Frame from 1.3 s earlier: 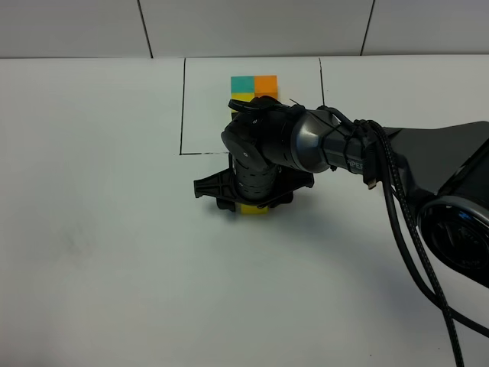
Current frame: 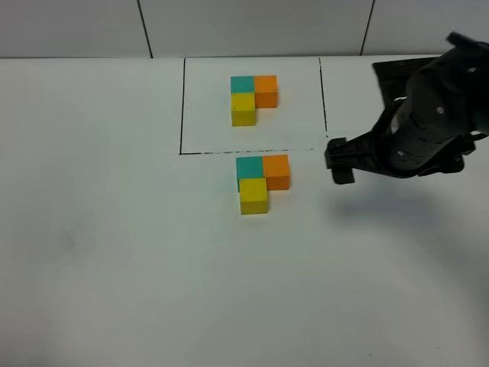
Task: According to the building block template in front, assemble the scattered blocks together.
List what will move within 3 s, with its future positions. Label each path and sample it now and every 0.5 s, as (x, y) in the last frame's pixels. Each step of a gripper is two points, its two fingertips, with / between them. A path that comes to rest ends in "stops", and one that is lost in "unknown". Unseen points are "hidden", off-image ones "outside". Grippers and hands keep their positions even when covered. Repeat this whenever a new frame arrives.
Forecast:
black robot gripper: (346, 180)/(449, 170) (439, 165)/(480, 158) outside outside outside outside outside

